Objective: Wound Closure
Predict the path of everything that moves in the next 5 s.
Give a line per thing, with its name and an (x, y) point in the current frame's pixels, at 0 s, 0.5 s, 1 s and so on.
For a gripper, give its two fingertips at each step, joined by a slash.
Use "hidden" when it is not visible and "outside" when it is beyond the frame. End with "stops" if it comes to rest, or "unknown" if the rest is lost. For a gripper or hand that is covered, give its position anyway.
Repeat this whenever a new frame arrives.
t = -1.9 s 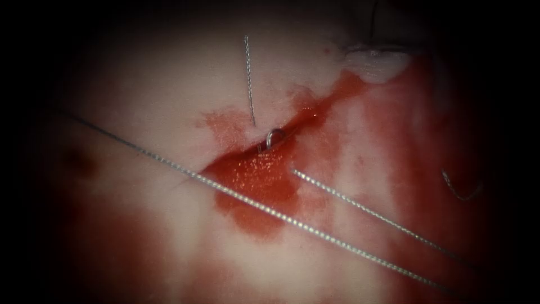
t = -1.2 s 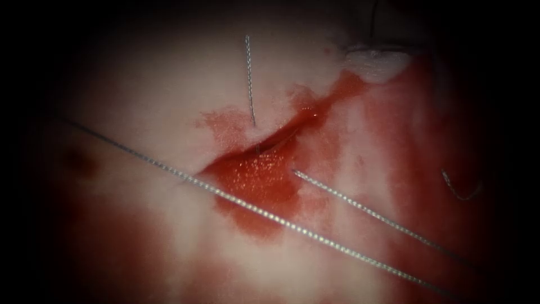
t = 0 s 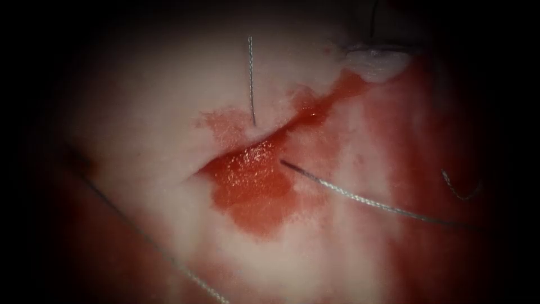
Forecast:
braided suture thread: (262, 220) (245, 222) (243, 216) (233, 207) (215, 196) stops
curved suture needle: hidden hidden hidden (99, 60) (118, 51) stops
left gripper: outside outside outside (118, 20)/(118, 25) outside outside (224, 177)/(255, 297) (209, 273)/(215, 302) (233, 303)/(233, 303) (272, 267)/(272, 272) (283, 281)/(286, 287)
right gripper: outside outside outside (331, 135)/(327, 147) (336, 144)/(332, 161) (338, 148)/(333, 167) (339, 150)/(335, 170) (341, 152)/(336, 172) (344, 154)/(339, 174) (340, 157)/(335, 178) (339, 159)/(334, 180)

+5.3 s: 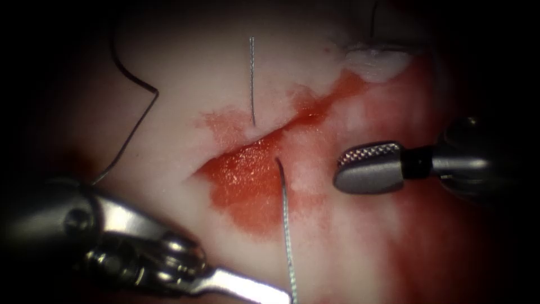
braided suture thread: (211, 194) (211, 194) (208, 194) (208, 194) (218, 181) (224, 171) (225, 171) (228, 169) (238, 158) (238, 152) (231, 148)
left gripper: (285, 299)/(290, 303) (302, 303)/(310, 303) (299, 272)/(301, 278) (293, 241)/(293, 246) (285, 173)/(285, 178) (282, 127)/(282, 133) (275, 124)/(286, 133) (233, 122)/(286, 153) (220, 152)/(258, 200) (257, 191)/(275, 220) (291, 221)/(291, 227)
right gripper: (338, 160)/(334, 182) (340, 160)/(335, 182) (340, 159)/(336, 181) (340, 160)/(336, 182) (323, 174)/(309, 206) (289, 189)/(270, 225) (254, 210)/(249, 220) (261, 190)/(259, 196) (265, 104)/(263, 109) (260, 64)/(259, 69) (255, 42)/(254, 47)

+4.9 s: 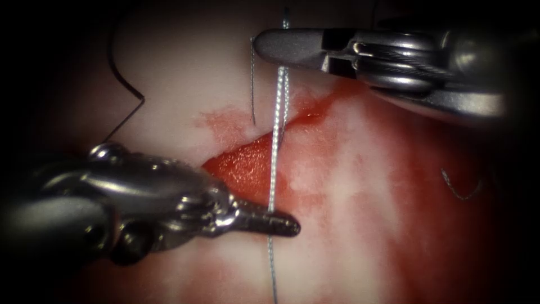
braided suture thread: (235, 148) (223, 146) (173, 122) (182, 126) (191, 129) (198, 138) (201, 147) (193, 148) (181, 144) (169, 141) (187, 147)
curved suture needle: (116, 50) (116, 50) (116, 50) (129, 42) (142, 34) (146, 31) (145, 32) (145, 33) stops
left gripper: (298, 224)/(298, 230) (274, 209)/(273, 215) (154, 138)/(154, 144) (167, 124)/(166, 129) (179, 110)/(177, 115) (196, 123)/(194, 129) (217, 168)/(214, 174) (210, 164)/(208, 171) (186, 120)/(185, 128) (161, 76)/(161, 86) (196, 106)/(195, 113)
right gripper: (255, 41)/(254, 46) (257, 42)/(256, 47) (286, 56)/(283, 63) (261, 91)/(258, 99) (236, 125)/(233, 135) (227, 128)/(224, 137) (196, 92)/(194, 99) (175, 94)/(173, 101) (174, 128)/(174, 137) (173, 162)/(175, 172) (174, 152)/(175, 161)

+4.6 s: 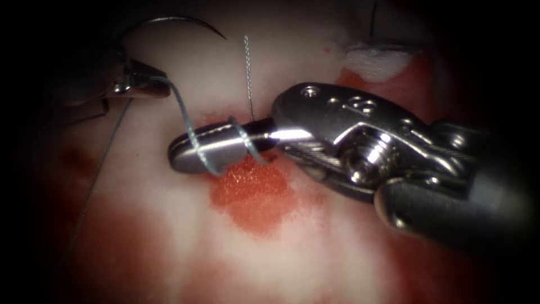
braided suture thread: (173, 142) (191, 148) (198, 151) (199, 152) (205, 153) (209, 156) (210, 163) (212, 168) (215, 168) (208, 165) (196, 160)
left gripper: (170, 84)/(169, 93) (203, 112)/(202, 118) (216, 129)/(215, 135) (216, 136)/(214, 141) (223, 154)/(221, 159) (233, 168)/(230, 174) (233, 179)/(230, 185) (229, 184)/(225, 191) (227, 176)/(224, 183) (214, 161)/(211, 167) (196, 147)/(193, 153)
right gripper: (169, 152)/(170, 160) (175, 153)/(176, 161) (183, 148)/(191, 171) (185, 135)/(196, 162) (180, 109)/(181, 117) (180, 95)/(177, 107) (195, 91)/(174, 123) (210, 98)/(190, 127) (219, 116)/(217, 123) (231, 119)/(228, 126) (240, 118)/(237, 124)

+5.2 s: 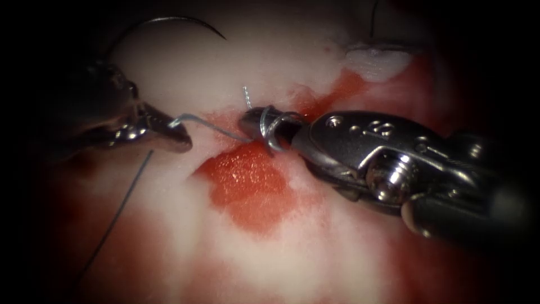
braided suture thread: (192, 159) (192, 158) (196, 159) (198, 160) (215, 173) (215, 173) (218, 175) (219, 171) (220, 167) (213, 165) (193, 144)
left gripper: (191, 143)/(188, 149) (192, 141)/(190, 147) (201, 146)/(198, 153) (208, 155)/(204, 161) (222, 205)/(219, 212) (225, 195)/(222, 202) (230, 200)/(227, 207) (226, 203)/(223, 210) (219, 206)/(216, 213) (193, 216)/(190, 223) (150, 165)/(147, 172)
right gripper: (241, 117)/(239, 123) (241, 114)/(238, 121) (242, 112)/(239, 119) (241, 109)/(239, 116) (251, 95)/(228, 122) (252, 105)/(235, 125) (255, 106)/(235, 127) (257, 105)/(244, 120) (258, 103)/(255, 110) (262, 97)/(258, 104) (262, 96)/(259, 103)

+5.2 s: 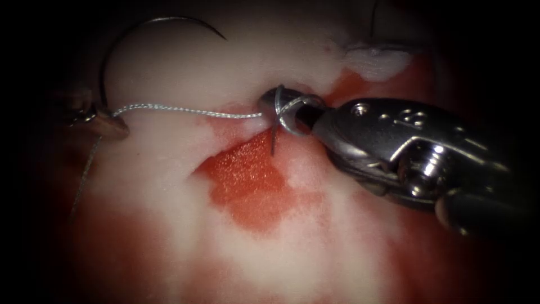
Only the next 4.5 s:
braided suture thread: (181, 131) (180, 118) (179, 106) (177, 93) (191, 89) (197, 92) (202, 94) (198, 106) (194, 118) (192, 116)
left gripper: (127, 129)/(125, 136) (139, 100)/(137, 107) (152, 71)/(149, 78) (164, 42)/(160, 49) (113, 132)/(110, 139) (110, 158)/(107, 166) (118, 169)/(114, 176) (124, 178)/(121, 186) (131, 188)/(127, 195) (132, 194)/(129, 200)
right gripper: (262, 96)/(259, 103) (270, 101)/(266, 108) (277, 105)/(273, 113) (284, 110)/(280, 117) (270, 97)/(260, 117) (257, 84)/(235, 117) (244, 91)/(229, 110) (242, 63)/(235, 75) (244, 23)/(240, 31) (252, 2)/(248, 5)

